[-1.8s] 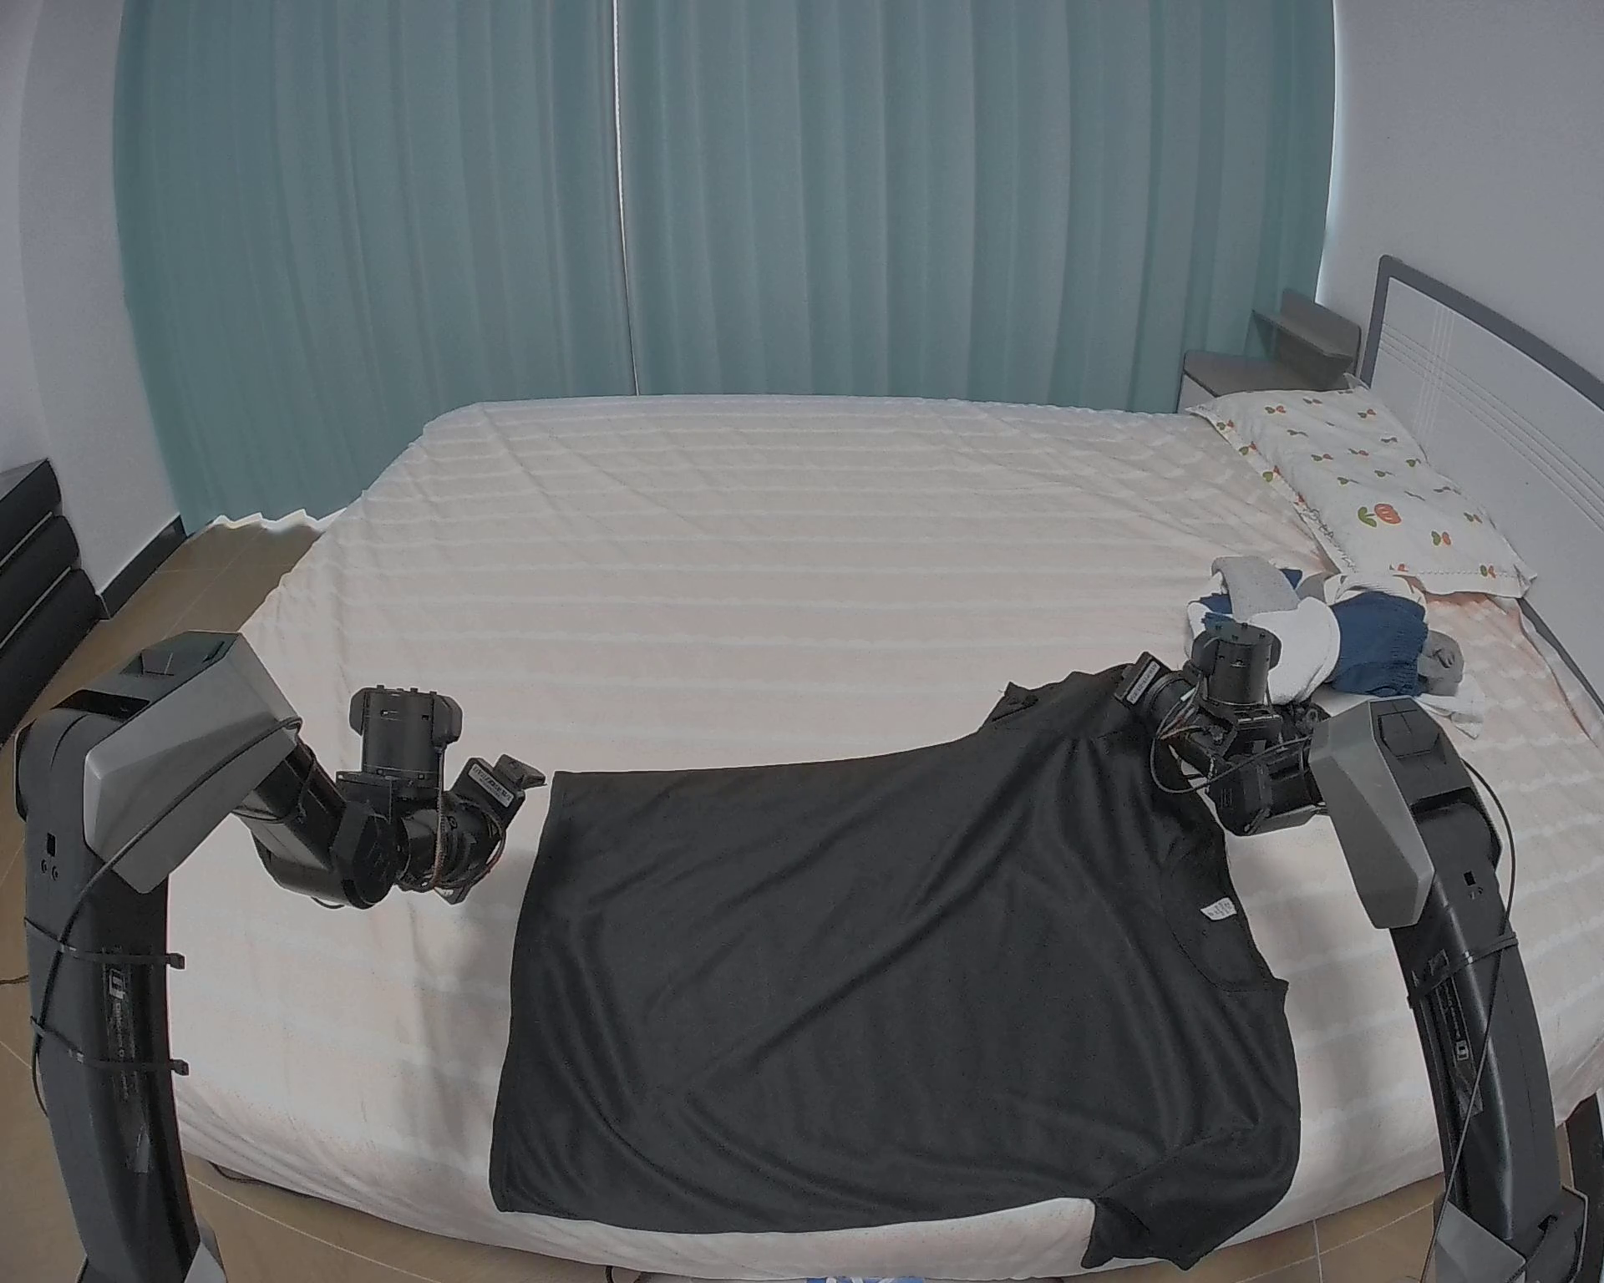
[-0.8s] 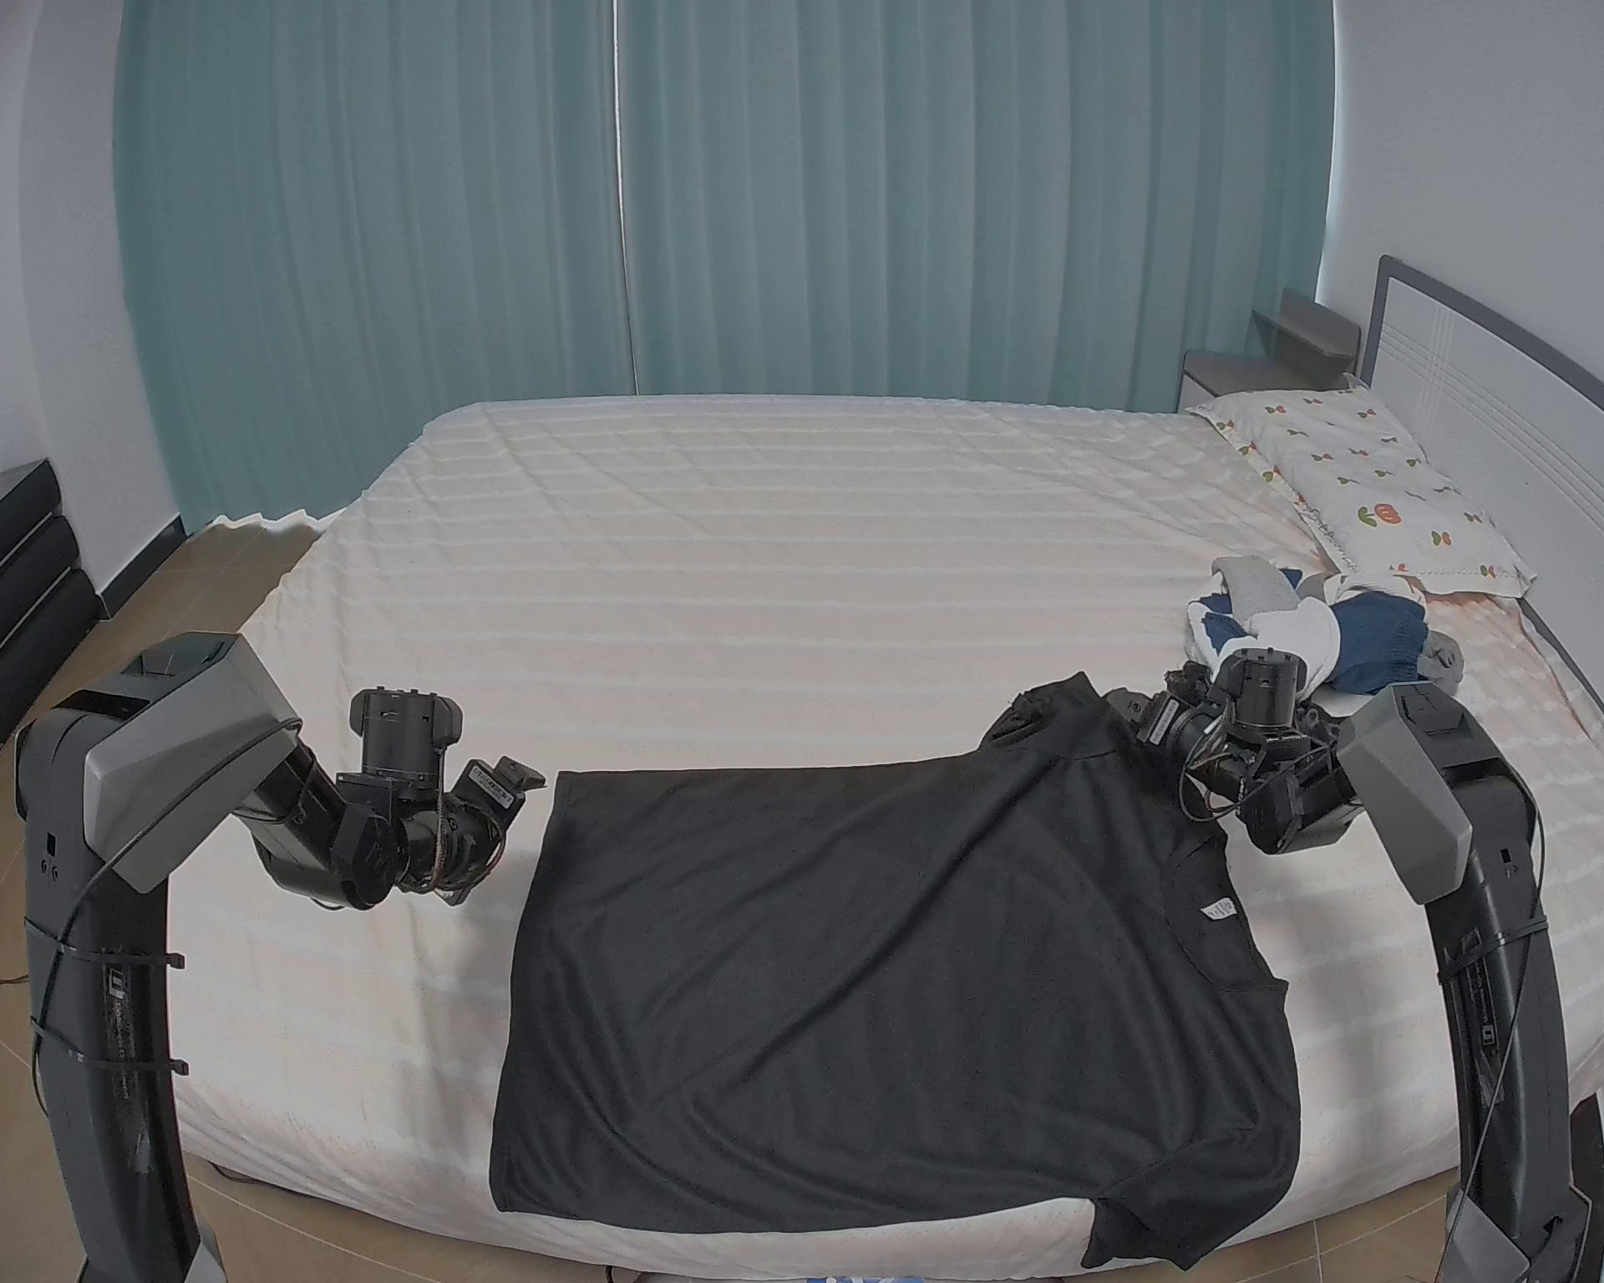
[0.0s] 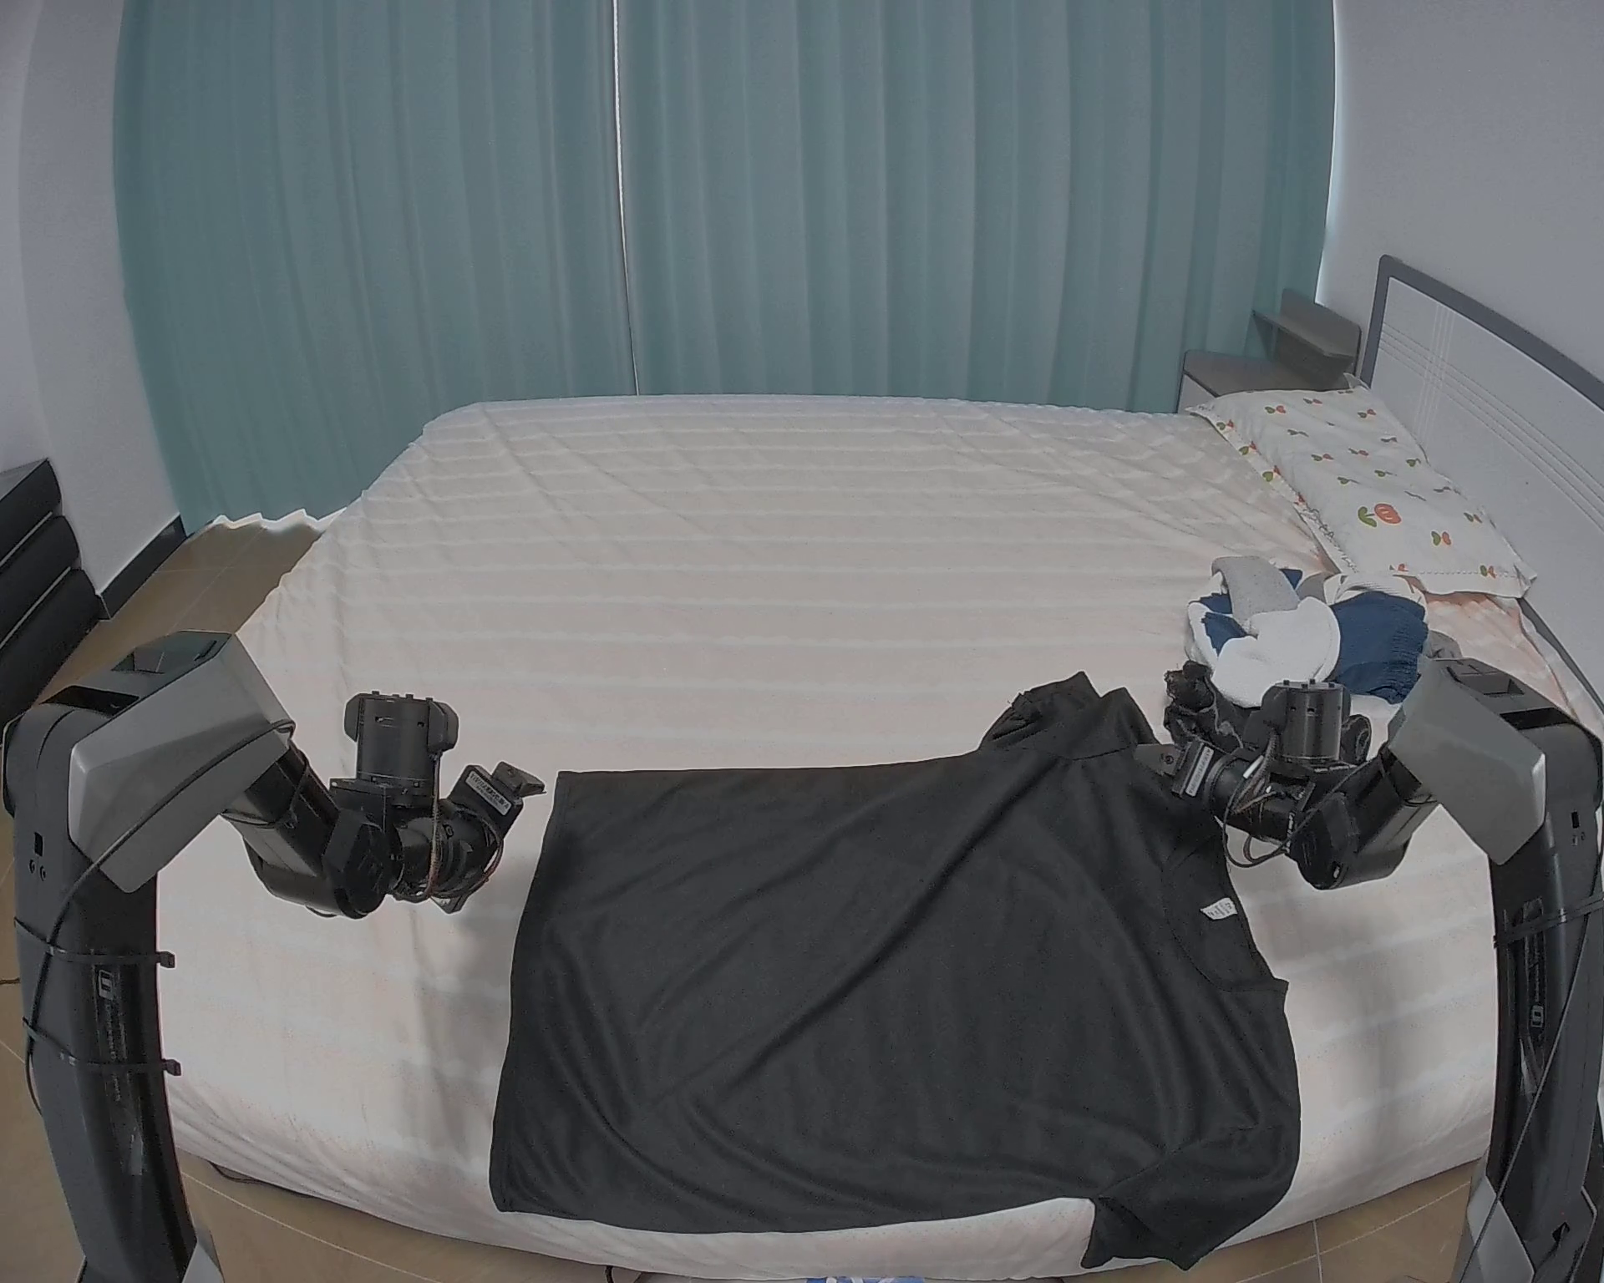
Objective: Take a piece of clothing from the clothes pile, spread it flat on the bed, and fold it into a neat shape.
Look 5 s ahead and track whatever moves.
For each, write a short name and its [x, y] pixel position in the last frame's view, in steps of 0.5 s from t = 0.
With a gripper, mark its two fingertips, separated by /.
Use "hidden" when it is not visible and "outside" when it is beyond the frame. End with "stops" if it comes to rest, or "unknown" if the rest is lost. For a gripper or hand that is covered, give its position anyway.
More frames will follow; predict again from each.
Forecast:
black T-shirt: [922, 985] [922, 930] [921, 892] [920, 885] stops
robot's left gripper: [486, 873]/[541, 787] [481, 940]/[541, 852] [504, 1023]/[588, 961] [503, 1037]/[605, 1017] [499, 1051]/[602, 1040] [526, 1053]/[632, 1048] [538, 1043]/[612, 1039] [551, 1029]/[557, 1028] [558, 1021]/[564, 1019] stops
robot's right gripper: [1145, 744]/[1212, 779] [1201, 813]/[1268, 852] [1229, 846]/[1294, 886] [1228, 871]/[1294, 909] [1232, 876]/[1294, 917] [1225, 886]/[1285, 926] [1219, 890]/[1279, 929] [1224, 905]/[1282, 945] [1220, 923]/[1277, 963] [1225, 928]/[1243, 941] [1228, 871]/[1233, 875]

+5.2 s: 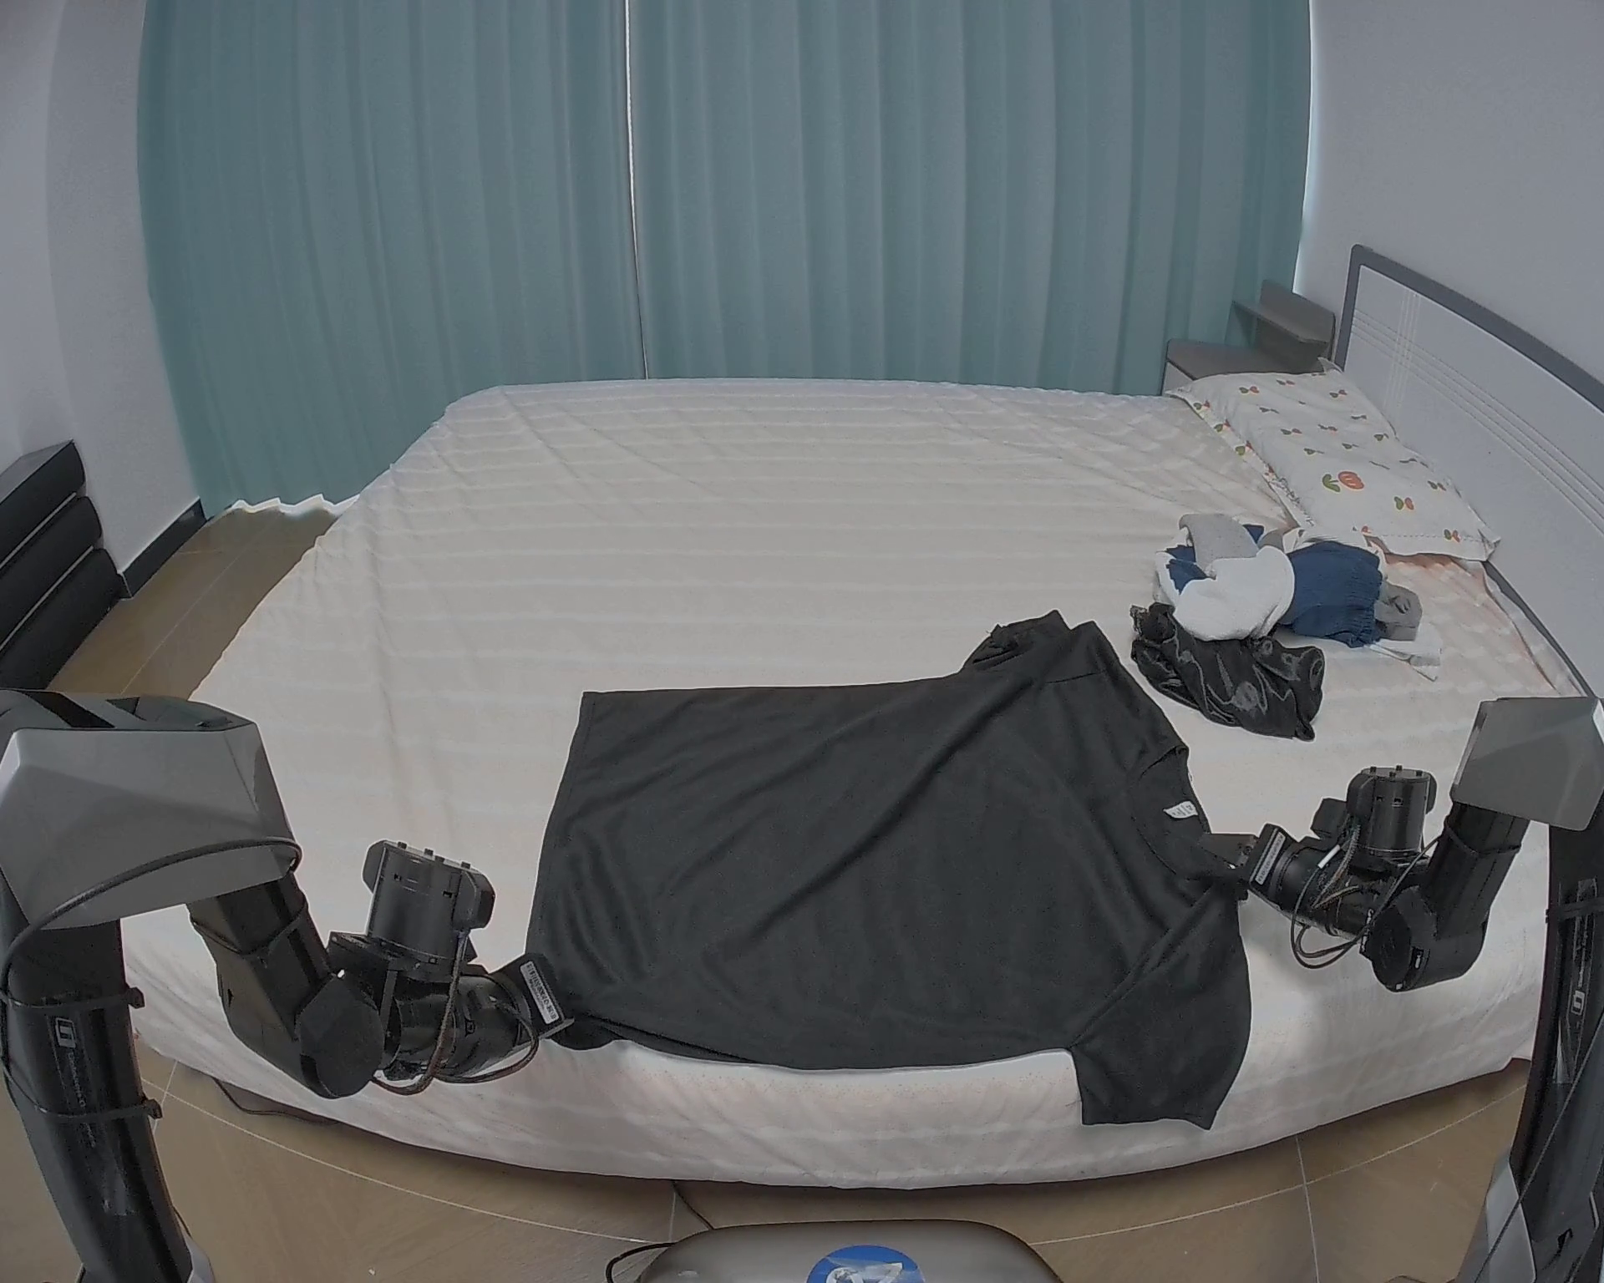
black T-shirt: [917, 872] [917, 871] [917, 870] [918, 869] [919, 869] [920, 869] [918, 896] [910, 927] [906, 926] [906, 889] [903, 860]
robot's left gripper: [558, 1013]/[563, 1010] [551, 1011]/[557, 1008] [550, 1014]/[555, 1010] [551, 1014]/[556, 1011] [549, 1014]/[554, 1011] [524, 1012]/[530, 1010] [505, 1040]/[511, 1039] [477, 1093]/[484, 1093] [474, 1086]/[481, 1086] [478, 986]/[484, 983] [488, 921]/[493, 917]
robot's right gripper: [1209, 832]/[1249, 862] [1234, 886]/[1290, 924] [1196, 983]/[1256, 1002] [1188, 1004]/[1250, 1009] [1236, 1013]/[1240, 1013] [1258, 1040]/[1261, 1040] [1266, 1079]/[1269, 1079] [1274, 1102]/[1278, 1102] [1282, 1086]/[1286, 1085] [1286, 963]/[1290, 964] [1277, 878]/[1280, 878]

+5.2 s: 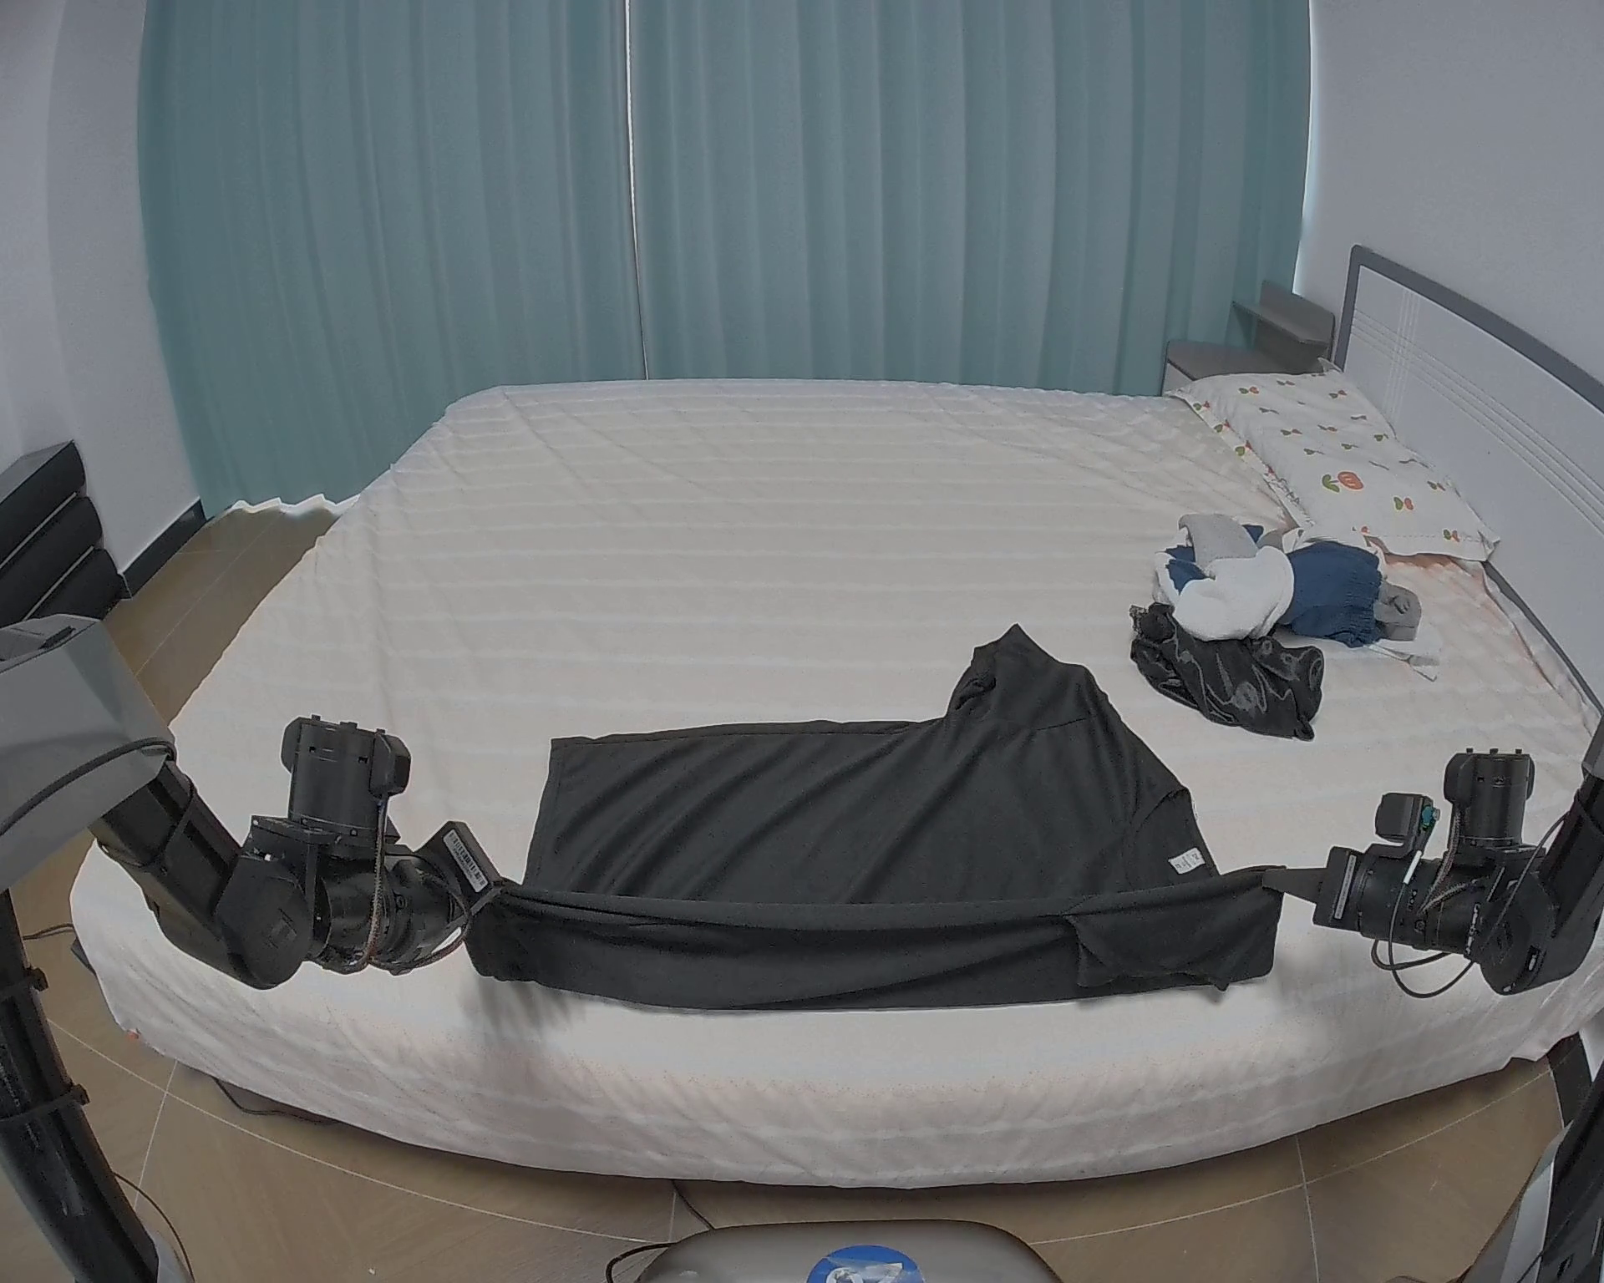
robot's left gripper: [488, 894]/[493, 890] [508, 876]/[512, 872] [535, 860]/[539, 856] [506, 892]/[573, 823] [493, 870]/[553, 786] [529, 888]/[601, 808] [518, 827]/[576, 741] [496, 838]/[547, 753] [545, 857]/[610, 771] [609, 899]/[681, 816] [604, 911]/[684, 838]
robot's right gripper: [1273, 869]/[1276, 870] [1254, 861]/[1258, 862] [1211, 856]/[1214, 858] [1171, 838]/[1228, 872] [1191, 792]/[1226, 859] [1190, 809]/[1224, 874] [1187, 813]/[1222, 877] stops

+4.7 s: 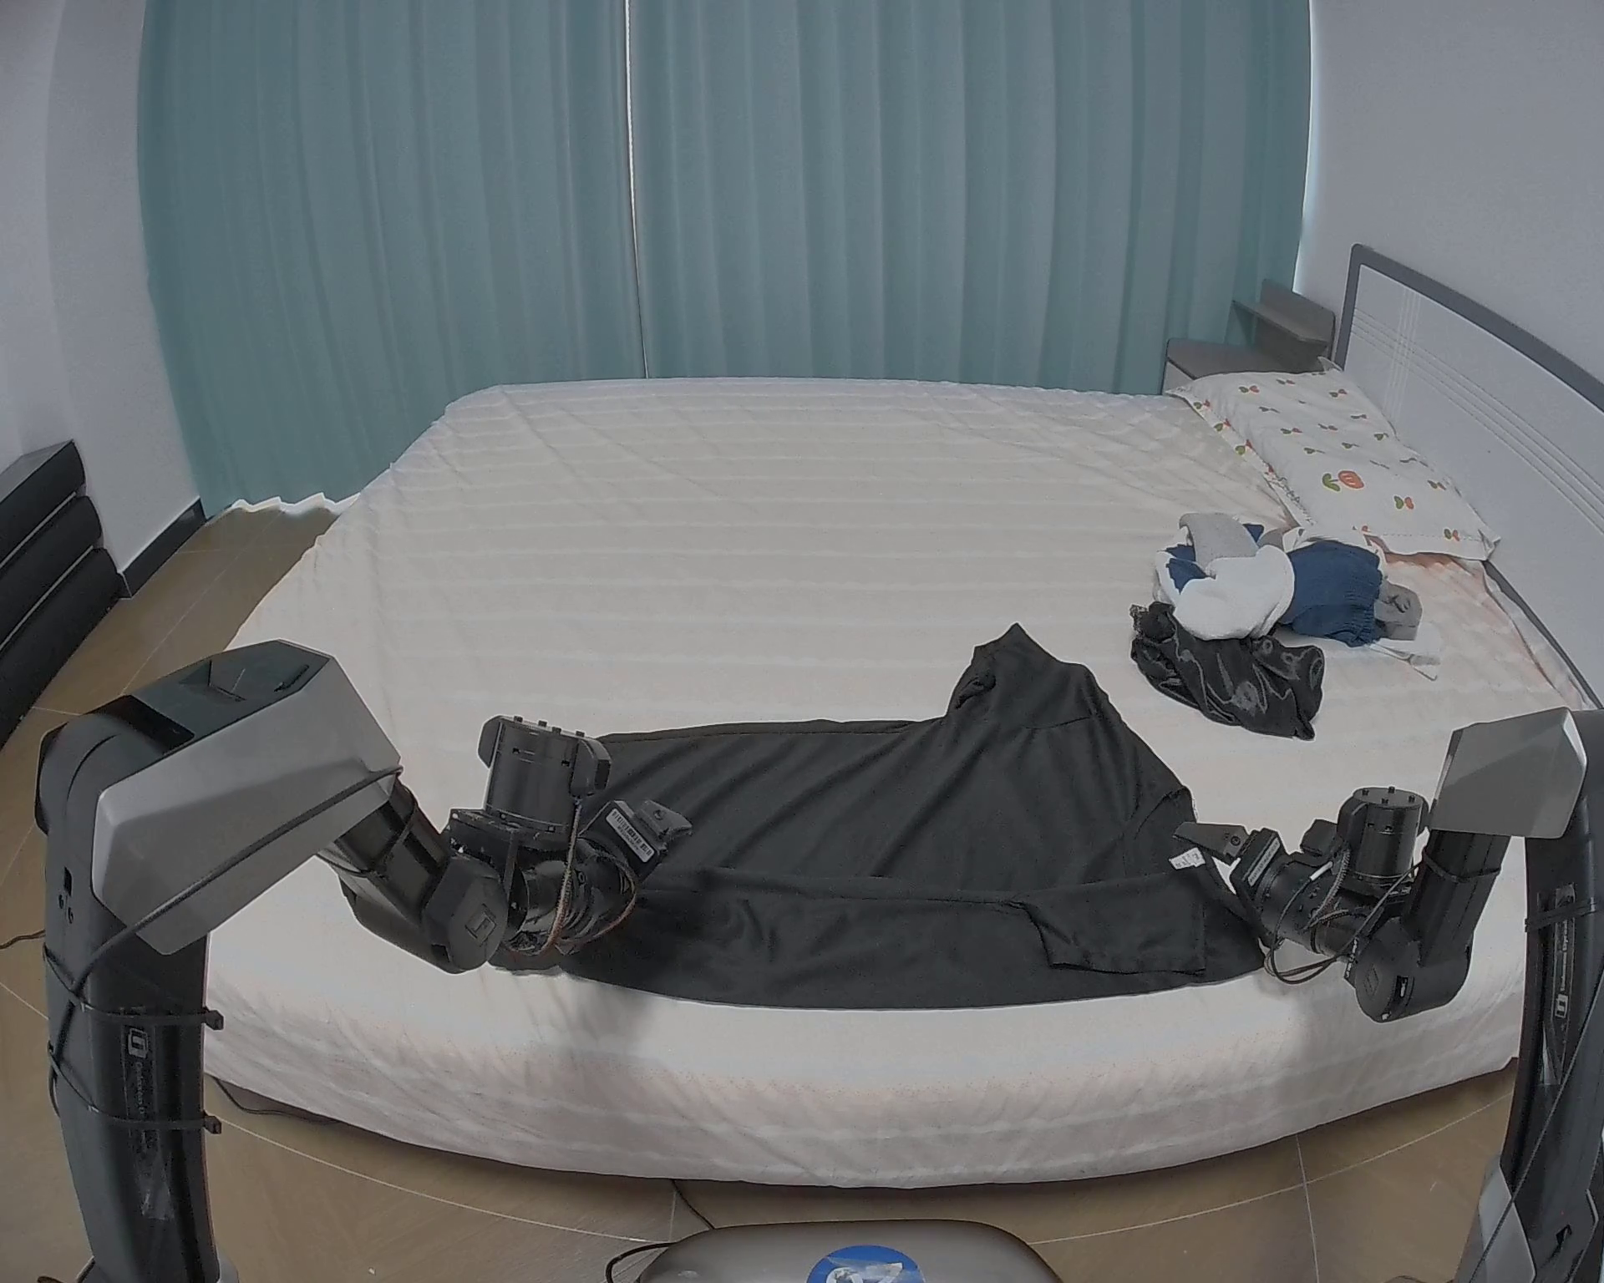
robot's left gripper: [610, 907]/[685, 827] [599, 904]/[682, 836] [575, 850]/[657, 784] [507, 793]/[575, 719] [514, 842]/[588, 783] [528, 829]/[604, 771] [537, 842]/[617, 791] [540, 849]/[617, 800] [546, 834]/[551, 831] [537, 821]/[541, 818] [535, 824]/[539, 820]
robot's right gripper: [1185, 823]/[1220, 885] [1185, 823]/[1220, 885] [1185, 826]/[1219, 885] [1184, 828]/[1219, 887] [1182, 831]/[1217, 889] [1181, 831]/[1217, 889] [1181, 832]/[1217, 890] [1181, 832]/[1217, 890] [1182, 829]/[1218, 887] [1178, 798]/[1219, 854] [1151, 820]/[1209, 859]

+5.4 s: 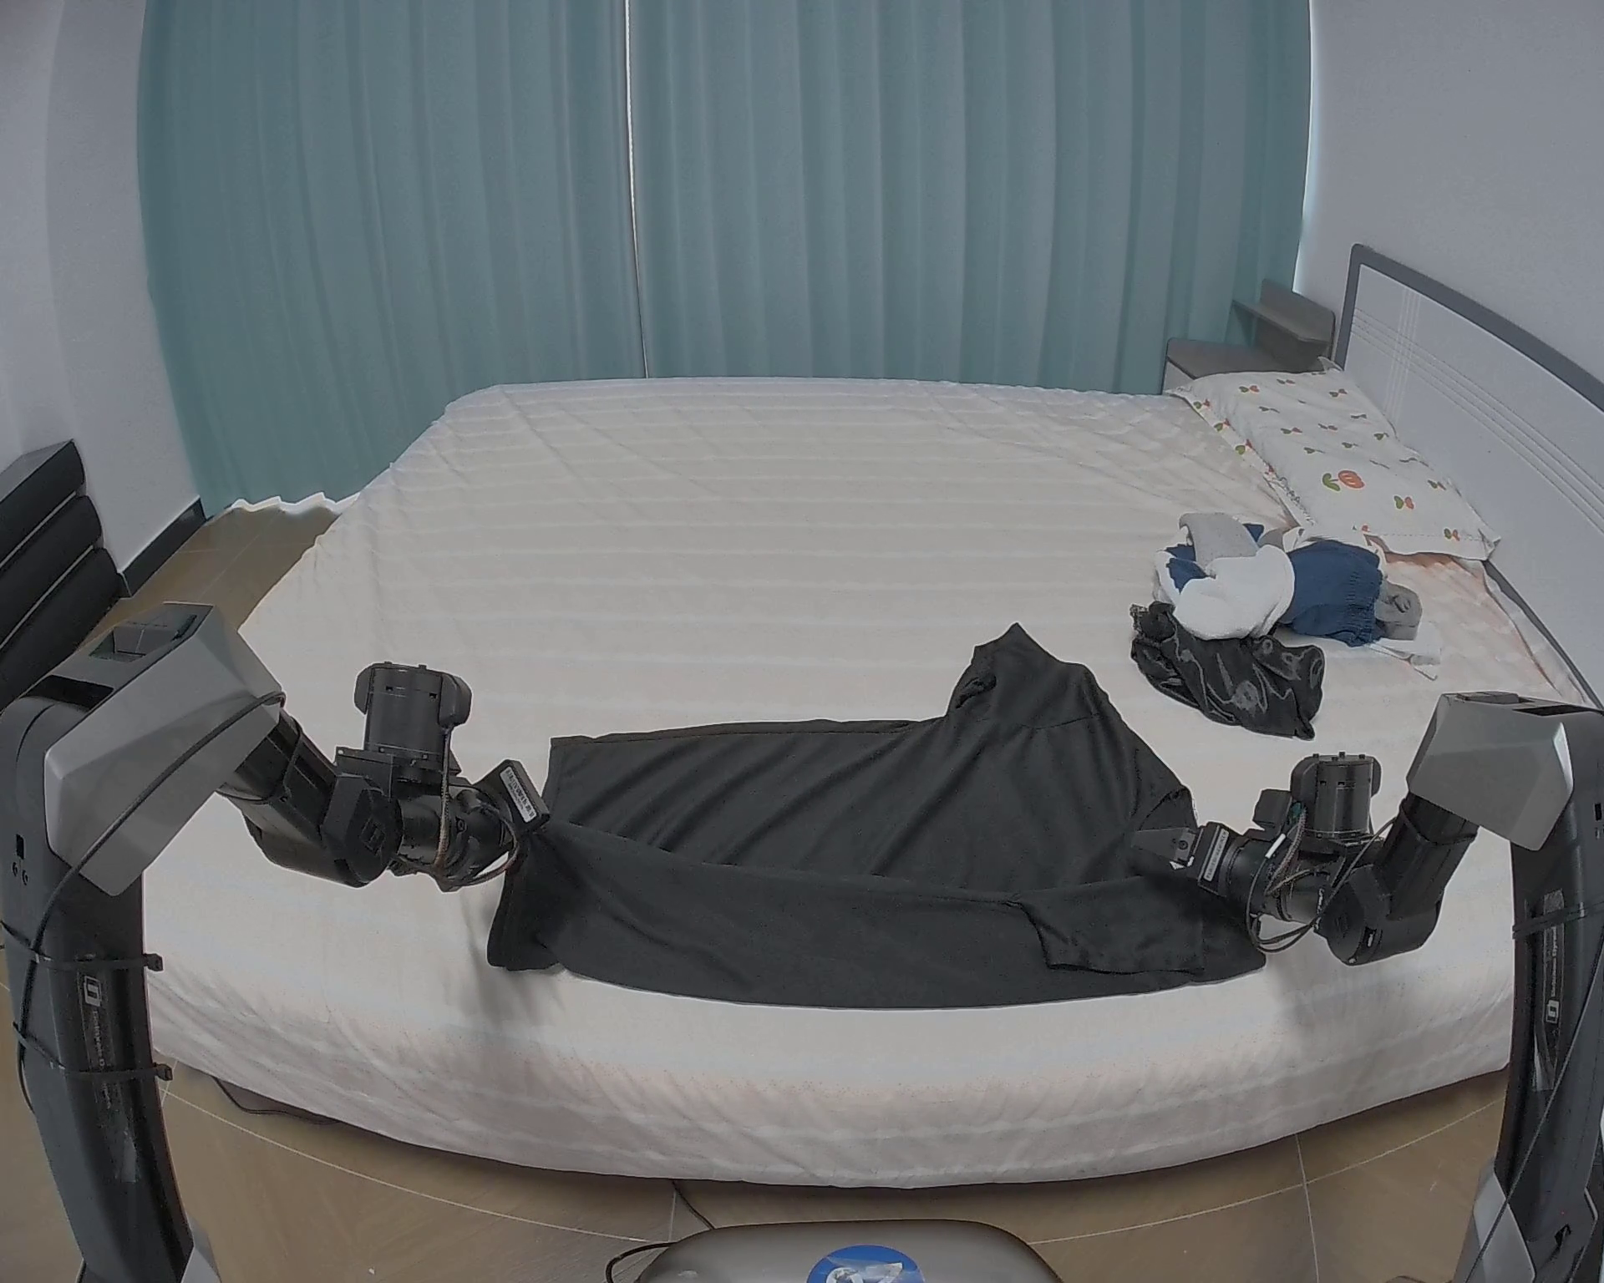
robot's left gripper: [535, 827]/[539, 824] [535, 828]/[540, 824] [522, 832]/[526, 828] [495, 862]/[500, 858] [469, 896]/[473, 891] [467, 951]/[472, 947] [477, 901]/[482, 897] [503, 882]/[508, 878] [516, 887]/[520, 884] [527, 880]/[532, 877] [530, 871]/[535, 868]
robot's right gripper: [1142, 830]/[1202, 862] [1179, 849]/[1182, 851] [1206, 812]/[1209, 815] [1256, 793]/[1259, 795] [1270, 811]/[1272, 813] [1271, 834]/[1273, 837] [1257, 819]/[1260, 821] [1214, 820]/[1217, 822] [1194, 818]/[1197, 820] stops

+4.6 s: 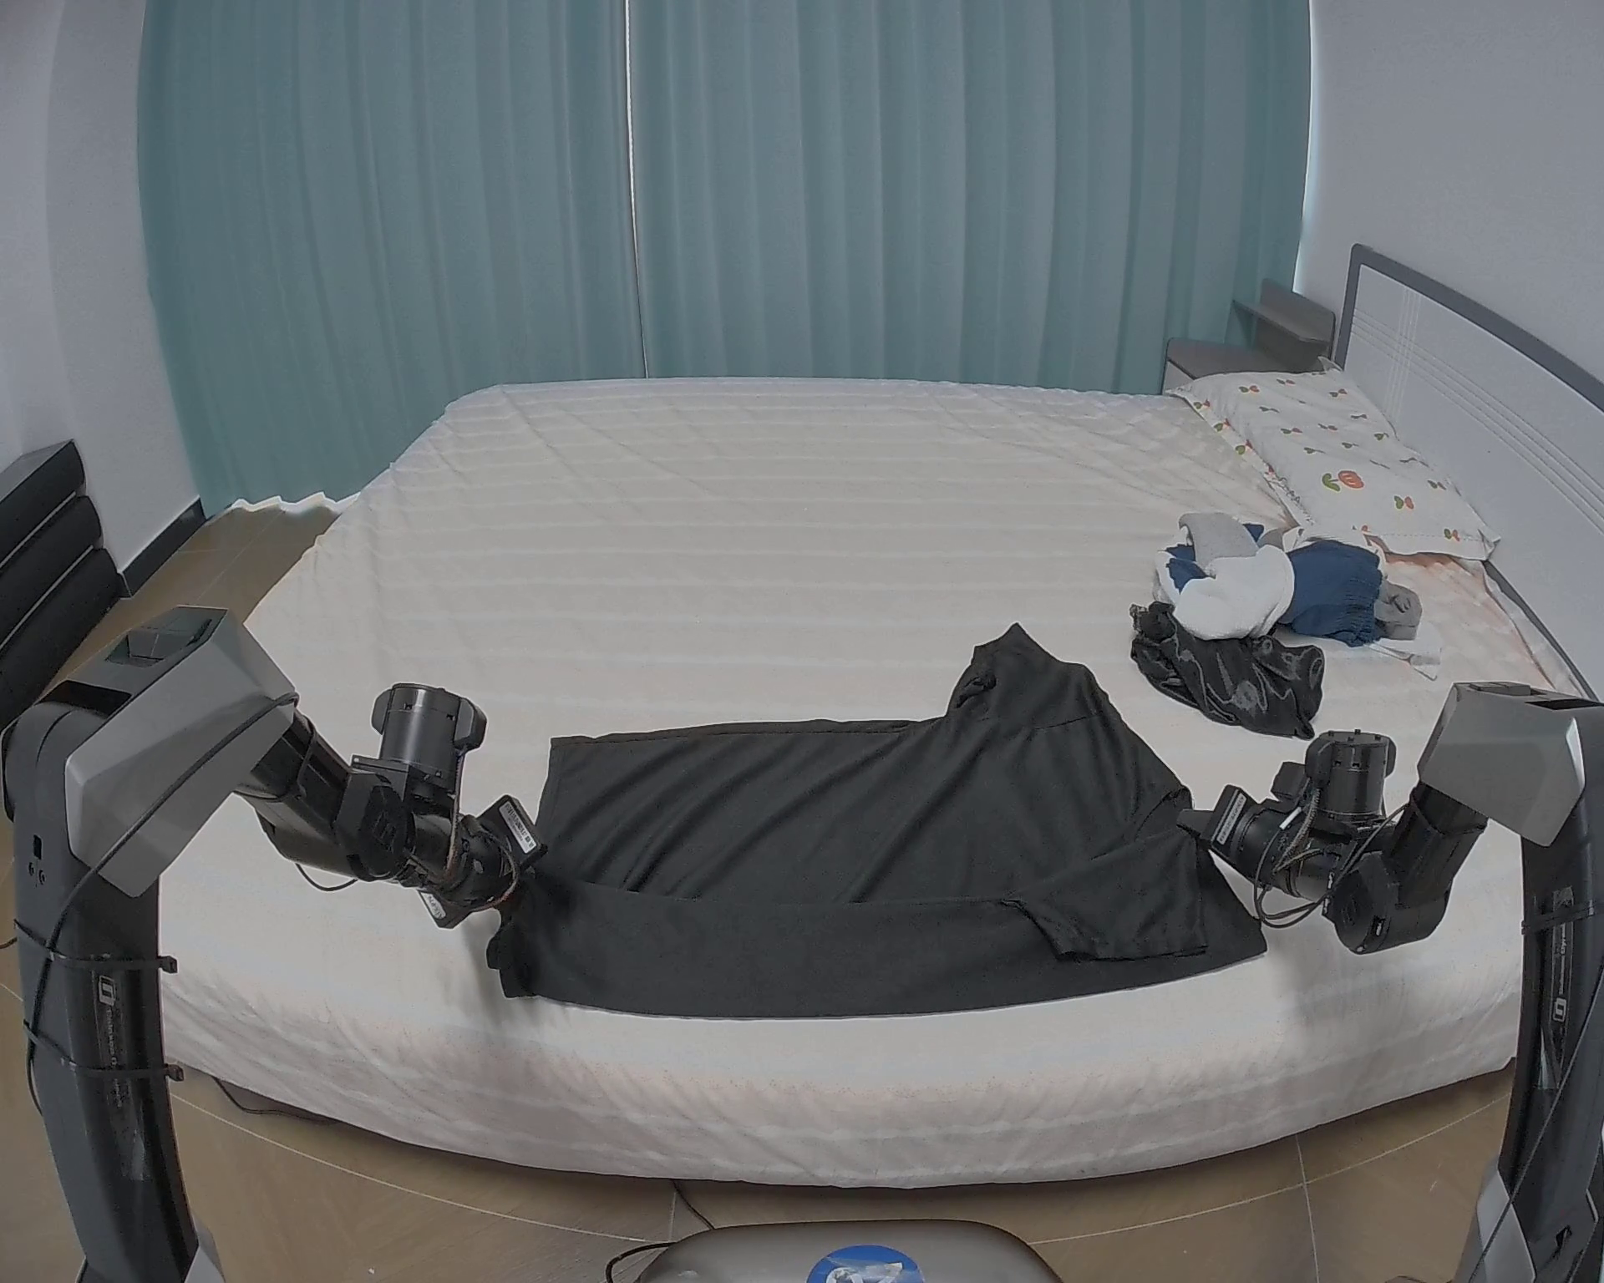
black T-shirt: [897, 852] [897, 852] [897, 852] [897, 852] [899, 897] [905, 917] [878, 922] [867, 944] [867, 957] stops
robot's left gripper: [527, 876]/[532, 872] [530, 873]/[534, 870] [497, 906]/[571, 846] [473, 908]/[538, 825] [463, 901]/[523, 814] [464, 888]/[519, 796] [465, 878]/[518, 784] [457, 844]/[502, 746] [458, 811]/[516, 731] [478, 809]/[541, 747] [492, 825]/[557, 769]
robot's right gripper: [1189, 808]/[1191, 811] [1185, 807]/[1188, 810] [1157, 787]/[1209, 833] [1183, 740]/[1213, 815] [1188, 755]/[1215, 828] [1189, 759]/[1215, 831] [1188, 761]/[1214, 833] [1186, 762]/[1212, 834] [1182, 766]/[1209, 837] stops

